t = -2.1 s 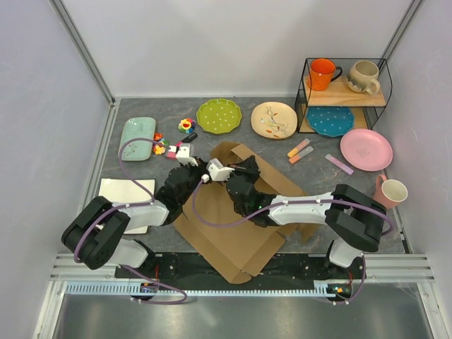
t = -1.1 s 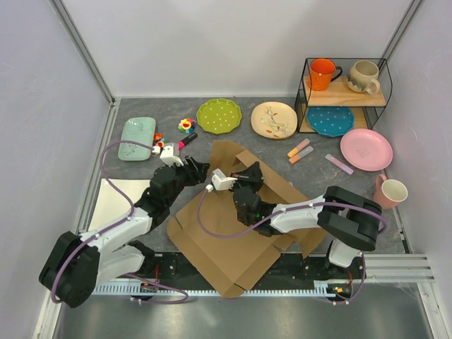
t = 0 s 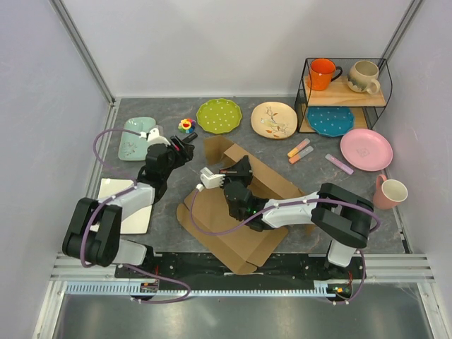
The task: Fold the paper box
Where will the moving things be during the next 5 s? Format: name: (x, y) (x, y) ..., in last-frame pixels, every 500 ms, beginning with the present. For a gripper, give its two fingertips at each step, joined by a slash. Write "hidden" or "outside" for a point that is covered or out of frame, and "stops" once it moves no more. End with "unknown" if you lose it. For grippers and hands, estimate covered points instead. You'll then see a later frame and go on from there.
brown cardboard box: (241, 206) (241, 206) (241, 206) (241, 206) (241, 206) (241, 207) (240, 208) (239, 210) (240, 214) (242, 218) (244, 220)
robot's left gripper: (182, 151)/(193, 146) (203, 144)/(210, 142) (198, 147)/(206, 146) (193, 156)/(205, 156) (202, 148)/(213, 149) (211, 151)/(212, 151) (212, 153)/(212, 153) (210, 165)/(210, 165) (215, 173)/(215, 173) (222, 181)/(223, 181) (220, 187)/(223, 186)
robot's right gripper: (246, 155)/(246, 155) (246, 156)/(246, 156) (246, 156)/(246, 156) (246, 156)/(246, 156) (246, 156)/(246, 156) (246, 155)/(246, 155) (248, 152)/(248, 152) (247, 155)/(247, 155) (248, 159)/(248, 159) (248, 169)/(248, 169) (249, 170)/(249, 170)

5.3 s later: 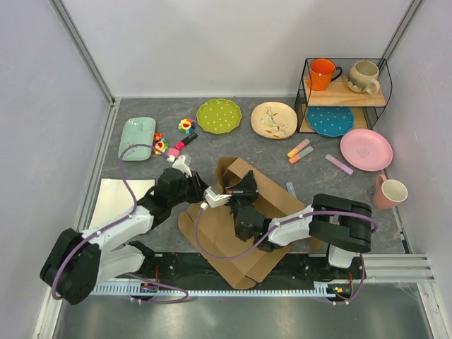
robot's left gripper: (210, 190)/(213, 189) (214, 159)/(218, 158) (225, 179)/(228, 178) (226, 178)/(232, 177) (221, 178)/(230, 180) (219, 185)/(233, 191) (226, 175)/(240, 183) (238, 172)/(242, 175) (232, 179)/(239, 184) (230, 180)/(238, 185) (236, 177)/(241, 180)

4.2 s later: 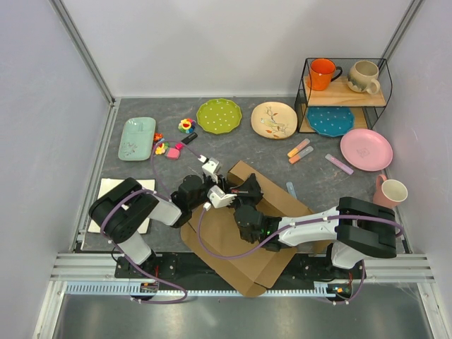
brown cardboard box: (249, 229) (249, 229) (247, 229) (248, 225) (250, 218) (241, 207) (237, 204) (234, 201) stops
robot's left gripper: (232, 182)/(237, 185) (230, 176)/(241, 182) (239, 178)/(239, 178) (237, 177)/(237, 177) (229, 170)/(229, 170) (209, 168)/(209, 168) (195, 173)/(195, 173) (192, 168)/(192, 168) (193, 172)/(193, 172) stops
robot's right gripper: (251, 174)/(251, 174) (251, 174)/(251, 174) (252, 175)/(252, 175) (246, 184)/(258, 172) (240, 181)/(263, 167) (254, 155)/(264, 152) (256, 154)/(260, 154) (281, 161)/(298, 164) (273, 185)/(289, 187) (266, 186)/(277, 187) (254, 195)/(260, 193)

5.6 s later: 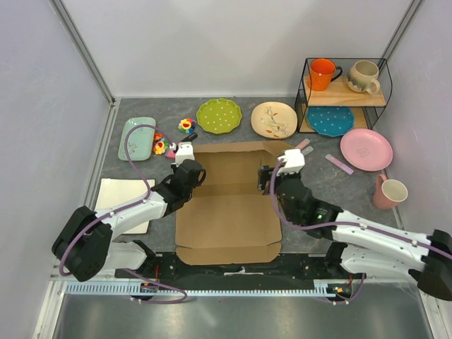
robot's right gripper: (261, 167)/(281, 164) (278, 149)/(285, 150) (262, 153)/(269, 154) (280, 151)/(299, 154) (286, 168)/(290, 168) (275, 177)/(275, 177) (260, 179)/(260, 179) (274, 174)/(274, 174) (286, 174)/(286, 174) (279, 175)/(279, 175) (274, 174)/(274, 174)

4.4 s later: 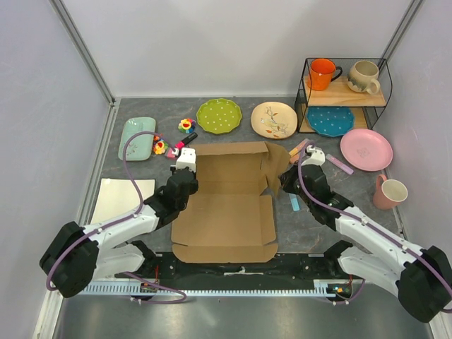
robot's right gripper: (280, 176)/(280, 176) (275, 174)/(275, 174) (267, 174)/(276, 177) (275, 197)/(276, 197) (275, 213)/(275, 213) (273, 200)/(282, 202) (279, 173)/(297, 176) (281, 167)/(289, 168) (273, 164)/(273, 164) (255, 175)/(268, 174) (292, 153)/(301, 155)

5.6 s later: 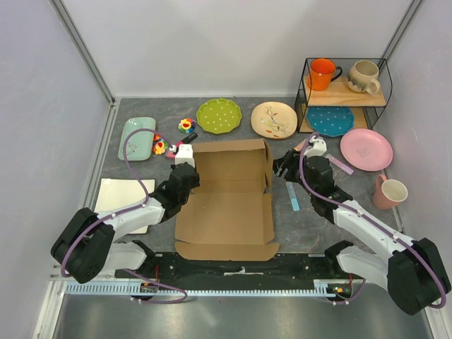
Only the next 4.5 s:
robot's right gripper: (272, 162)/(286, 164) (266, 161)/(281, 162) (280, 173)/(294, 174) (264, 197)/(268, 196) (275, 214)/(275, 214) (275, 190)/(286, 191) (278, 184)/(296, 185) (275, 166)/(280, 166) (270, 165)/(271, 165) (252, 180)/(263, 180)

